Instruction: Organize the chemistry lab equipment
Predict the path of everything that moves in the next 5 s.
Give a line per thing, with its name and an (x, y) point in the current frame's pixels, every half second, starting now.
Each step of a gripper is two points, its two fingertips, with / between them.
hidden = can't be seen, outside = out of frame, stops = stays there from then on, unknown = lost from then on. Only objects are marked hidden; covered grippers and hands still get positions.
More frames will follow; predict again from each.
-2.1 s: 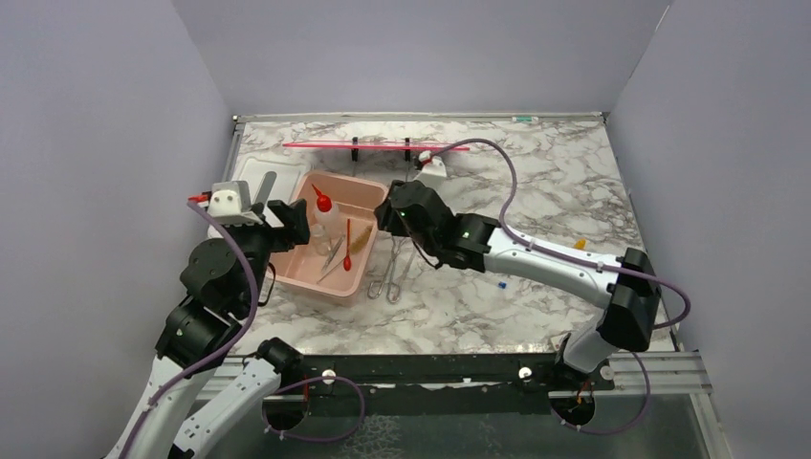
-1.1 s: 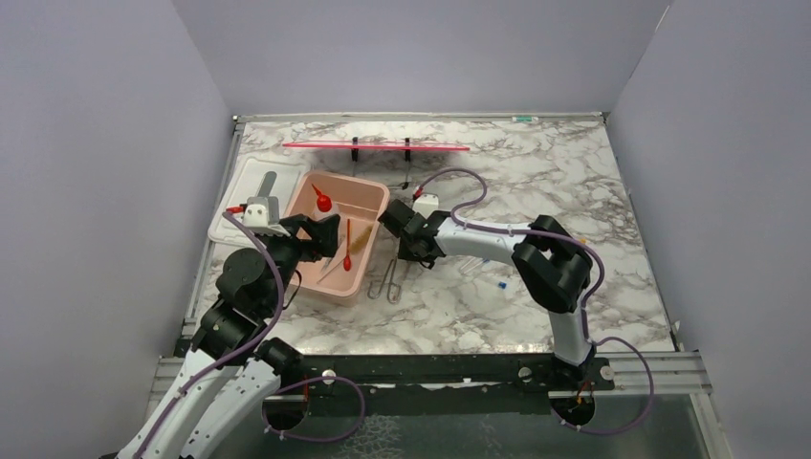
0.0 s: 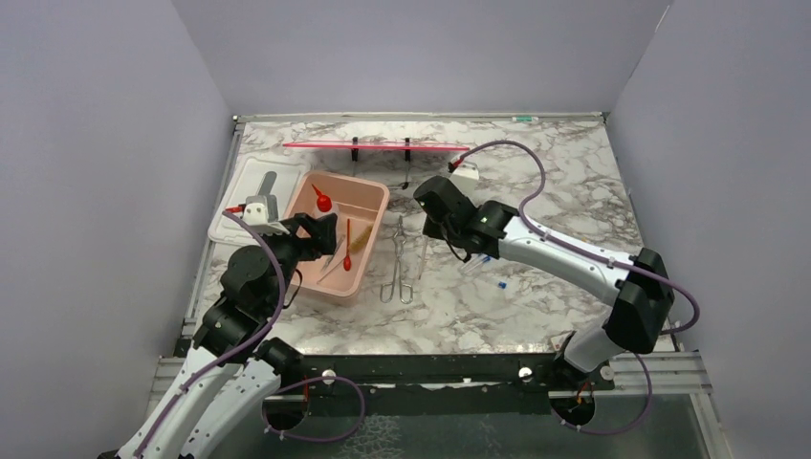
metal crucible tongs: (398, 262) (398, 262) (398, 262) (398, 262) (398, 262) (398, 262) (398, 262) (398, 262) (398, 262) (402, 272) (412, 284)
clear plastic pipette: (422, 254) (388, 249) (351, 252) (328, 254) hidden hidden hidden hidden hidden hidden hidden
robot's left gripper: (301, 216)/(333, 213) (273, 226)/(304, 214) (231, 233)/(261, 216) (228, 239)/(260, 222) (232, 231)/(270, 218) (294, 208)/(331, 210) (327, 203)/(360, 210) (328, 203)/(361, 210) (329, 203)/(362, 210) (334, 204)/(366, 212) (372, 223)/(399, 231)
robot's right gripper: (429, 222)/(429, 222) (366, 208)/(366, 208) (331, 212)/(331, 212) (337, 223)/(339, 224) (337, 223)/(349, 224) (391, 217)/(408, 219) (398, 234)/(415, 236) (394, 223)/(407, 224) (397, 219)/(403, 220) (414, 228)/(416, 228) (425, 226)/(426, 226)

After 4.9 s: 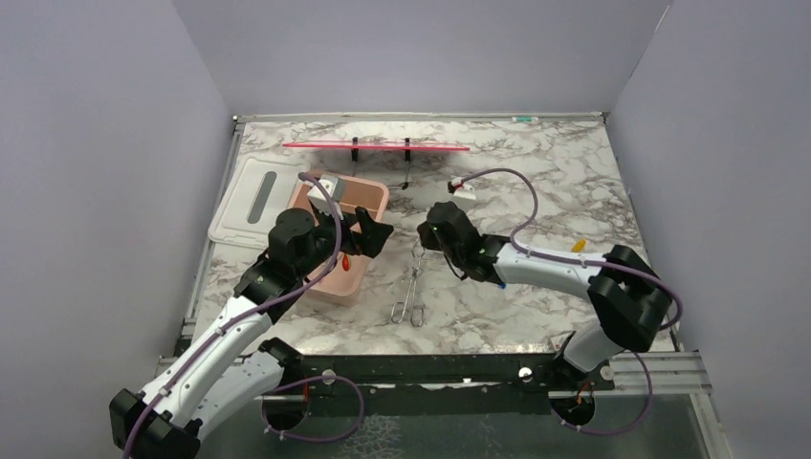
metal crucible tongs: (412, 285) (414, 278) (416, 276) (413, 269) (387, 225) (372, 231) (358, 237) (357, 245) hidden hidden hidden
robot's left gripper: (362, 217)/(392, 226) (407, 250)/(422, 254) (423, 263)/(430, 265) (423, 257)/(423, 257) (388, 219)/(388, 219) (348, 208)/(348, 208) (357, 247)/(357, 247) (356, 244)/(363, 246) (358, 218)/(373, 222) (406, 225)/(419, 235) (416, 241)/(429, 250)
robot's right gripper: (422, 227)/(423, 227) (431, 215)/(432, 216) (434, 215)/(435, 216) (430, 209)/(441, 215) (442, 207)/(458, 217) (455, 215)/(470, 225) (460, 217)/(475, 227) (457, 227)/(475, 236) (471, 245)/(492, 255) (486, 252)/(510, 265) (490, 262)/(513, 275)

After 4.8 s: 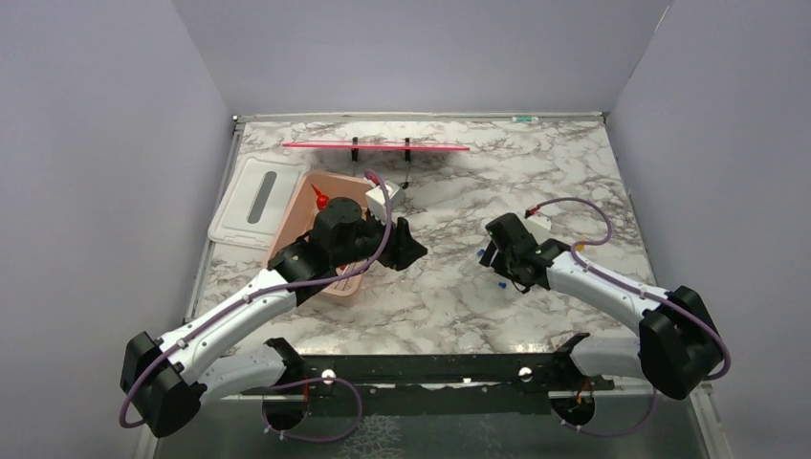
blue-capped test tube: (489, 282) (489, 282) (489, 282) (489, 282) (490, 279) (476, 245) (465, 236) (458, 243) (452, 249) stops
robot's left gripper: (414, 240)/(427, 250) (415, 241)/(429, 251) (412, 239)/(427, 250) (411, 240)/(426, 250) (412, 243)/(428, 252) (435, 251)/(457, 259) (461, 252)/(468, 254) (463, 253)/(465, 254) (451, 260)/(452, 262) (448, 265)/(449, 268) (447, 269)/(448, 271)
robot's right gripper: (488, 259)/(512, 272) (493, 268)/(517, 282) (490, 273)/(510, 291) (495, 276)/(505, 284) (497, 274)/(499, 275) (476, 238)/(478, 239) (462, 232)/(463, 232) (460, 234)/(470, 236) (454, 246)/(460, 245) (451, 253)/(456, 252) (449, 255)/(451, 254)

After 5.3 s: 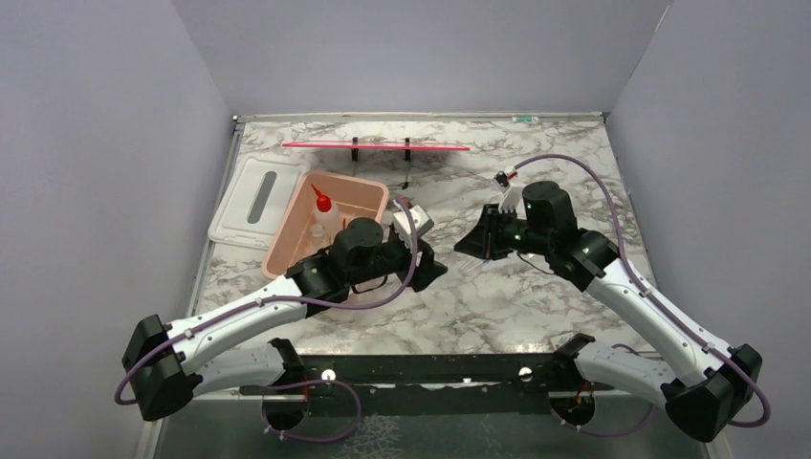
robot's left gripper: (431, 247)/(447, 267) (409, 227)/(433, 244) (408, 226)/(432, 244) (404, 226)/(429, 242) (404, 227)/(429, 244) (404, 229)/(429, 245) (405, 230)/(429, 246) (404, 230)/(429, 247) (412, 235)/(436, 251) (424, 248)/(445, 263) (425, 250)/(446, 264)
robot's right gripper: (457, 246)/(460, 245) (494, 217)/(497, 217) (496, 212)/(500, 213) (498, 217)/(502, 218) (497, 217)/(501, 218) (498, 227)/(501, 228) (500, 218)/(503, 219) (494, 222)/(517, 228) (494, 238)/(507, 244) (483, 258)/(497, 264) (481, 256)/(492, 261)

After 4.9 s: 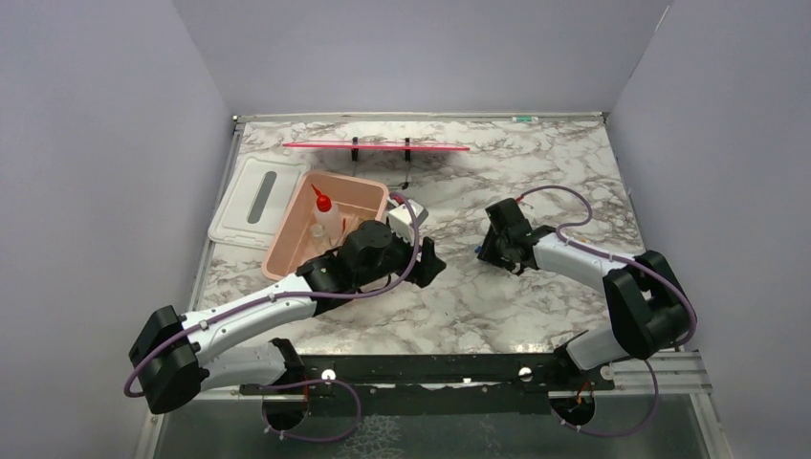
blue-capped test tube: (476, 268) (478, 265) (478, 261) (471, 245) (469, 249) (464, 256) (463, 261) (468, 255) (476, 245) hidden hidden
robot's left gripper: (425, 249)/(446, 264) (426, 252)/(447, 265) (441, 269)/(461, 277) (463, 264)/(475, 267) (473, 263)/(475, 264) (464, 263)/(466, 266) (460, 268)/(461, 271) (459, 268)/(460, 271) (421, 228)/(444, 246) (408, 221)/(433, 238) (408, 223)/(433, 240)
robot's right gripper: (481, 256)/(493, 262) (486, 258)/(488, 259) (481, 243)/(484, 244) (475, 230)/(477, 231) (471, 234)/(477, 236) (467, 247)/(475, 247) (465, 255)/(471, 254) (465, 255)/(468, 255) (496, 222)/(499, 223) (507, 225)/(511, 226) (506, 220)/(510, 221)

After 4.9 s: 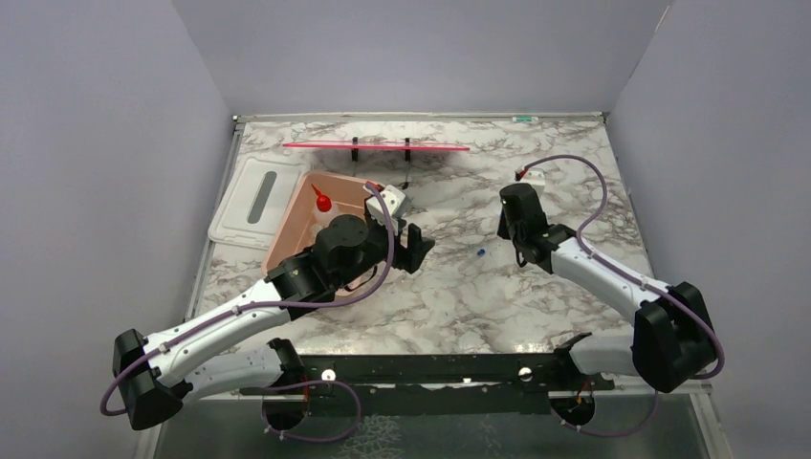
blue-capped test tube: (470, 261) (470, 261) (470, 261) (470, 261) (470, 261) (470, 261) (474, 260) (468, 252) (461, 238) (461, 241) (459, 245)
robot's left gripper: (408, 223)/(433, 240) (409, 225)/(434, 241) (409, 225)/(434, 242) (409, 225)/(434, 242) (408, 225)/(434, 241) (409, 225)/(434, 241) (409, 226)/(435, 242) (427, 245)/(449, 255) (455, 254)/(466, 257) stops
robot's right gripper: (505, 220)/(509, 221) (504, 222)/(508, 223) (501, 226)/(507, 227) (498, 217)/(519, 222) (483, 248)/(498, 254) (473, 251)/(485, 256) (475, 249)/(478, 250) (464, 235)/(467, 236) (460, 229)/(461, 229) (462, 233)/(464, 233) (463, 226)/(473, 227)

